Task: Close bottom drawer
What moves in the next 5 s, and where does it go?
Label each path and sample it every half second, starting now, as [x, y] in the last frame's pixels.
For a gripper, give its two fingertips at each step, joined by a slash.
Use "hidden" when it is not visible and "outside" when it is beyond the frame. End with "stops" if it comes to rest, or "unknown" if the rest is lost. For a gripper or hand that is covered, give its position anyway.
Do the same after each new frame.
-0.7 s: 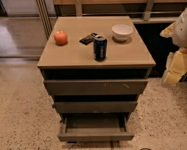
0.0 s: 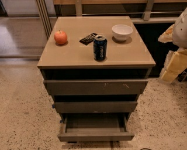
robot gripper: [158, 40]/[160, 81] [147, 74]/[149, 97] [136, 109]/[137, 113] [135, 110]/[136, 113] [128, 121]/[129, 125] [121, 133]/[123, 136] [119, 139]/[120, 142] [117, 143]/[118, 146] [117, 143]/[118, 146] [116, 140]/[118, 143] [116, 139]/[117, 141]

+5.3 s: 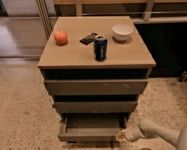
grey bottom drawer: [96, 128] [96, 128] [96, 128] [96, 127] [96, 125] [96, 124] [96, 121] [96, 118] [96, 117] stops
robot gripper: [116, 137]/[117, 140] [115, 138]/[116, 141] [115, 139]/[116, 142] [114, 138]/[115, 141] [115, 136]/[115, 138] [115, 133]/[116, 135] [115, 129]/[116, 131] [115, 125]/[116, 127] [114, 122]/[115, 124] [115, 126]/[115, 128] [115, 129]/[115, 131]

